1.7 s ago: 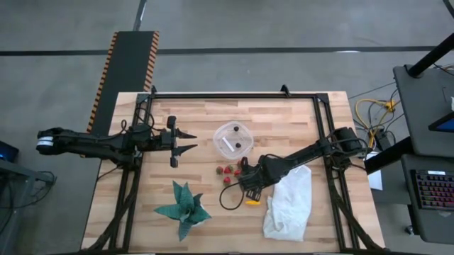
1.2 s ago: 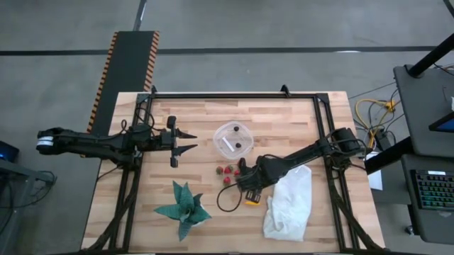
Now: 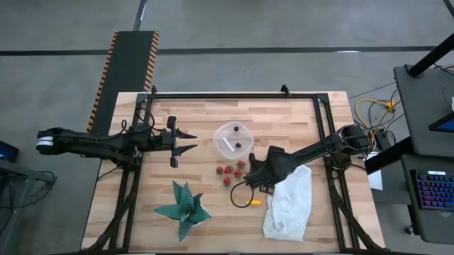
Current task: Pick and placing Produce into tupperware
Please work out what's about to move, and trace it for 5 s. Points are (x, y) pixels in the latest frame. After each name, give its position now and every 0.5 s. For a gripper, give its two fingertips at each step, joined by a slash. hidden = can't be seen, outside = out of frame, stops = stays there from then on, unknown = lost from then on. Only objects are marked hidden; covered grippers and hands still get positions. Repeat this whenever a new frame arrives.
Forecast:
robot's right gripper: (267, 176)/(270, 161) (265, 176)/(269, 161) (251, 171)/(257, 158) (245, 172)/(252, 159) (244, 173)/(252, 161) (246, 172)/(254, 161) (251, 172)/(259, 161) (252, 169)/(258, 162) (253, 169)/(258, 162) (251, 168)/(255, 160) (236, 159)/(239, 150)

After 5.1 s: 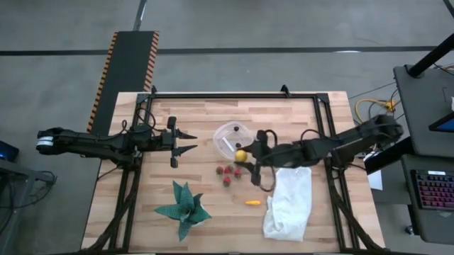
yellow lemon: (240, 156) (251, 164) (245, 162) (240, 148) (240, 129) (233, 125) (233, 128) (234, 130) (234, 131) (233, 135) (233, 138)
robot's left gripper: (197, 138)/(197, 145) (197, 139)/(197, 145) (197, 138)/(197, 145) (193, 160)/(193, 160) stops
robot's right gripper: (235, 161)/(237, 151) (247, 173)/(246, 161) (240, 167)/(240, 156) (234, 154)/(235, 144) (236, 130)/(239, 123) (226, 131)/(229, 124) (231, 135)/(234, 128) (233, 139)/(236, 132) (233, 139)/(236, 132) (233, 139)/(236, 132) (231, 145)/(232, 136)

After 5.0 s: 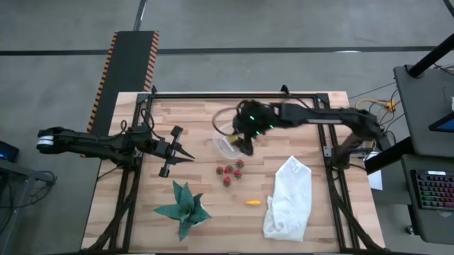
robot's right gripper: (231, 145)/(232, 136) (260, 180)/(259, 168) (263, 192)/(263, 181) (259, 197)/(259, 187) (255, 205)/(254, 194) (254, 204)/(254, 195) (253, 206)/(253, 196) (254, 207)/(254, 197) (254, 206)/(254, 198) (255, 201)/(255, 201) (251, 195)/(251, 194)

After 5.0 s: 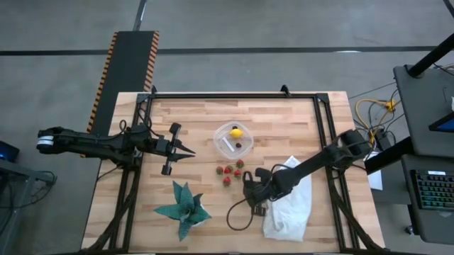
small yellow-orange corn cob: hidden (241, 164) (243, 162) (240, 163) (239, 149) (238, 135) (237, 135) (239, 138) stops
robot's right gripper: (251, 195)/(251, 194) (242, 166)/(242, 166) (243, 163)/(243, 162) (240, 162)/(240, 162) (236, 139)/(236, 139) (236, 132)/(236, 132) (241, 139)/(241, 138) (242, 141)/(242, 141) (241, 142)/(242, 140) (241, 142)/(242, 140) (238, 155)/(238, 153)

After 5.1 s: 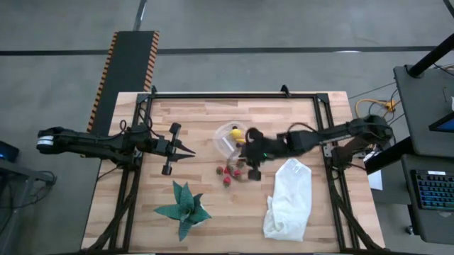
robot's right gripper: (239, 159)/(239, 156) (243, 161)/(244, 159) (239, 165)/(242, 159) stops

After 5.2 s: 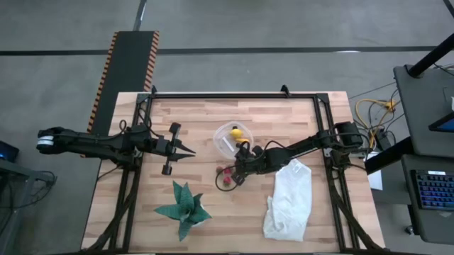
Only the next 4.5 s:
robot's right gripper: (236, 167)/(240, 163) (233, 167)/(237, 163) (233, 167)/(236, 163) (232, 167)/(236, 161) (231, 167)/(237, 159) (235, 165)/(240, 158) stops

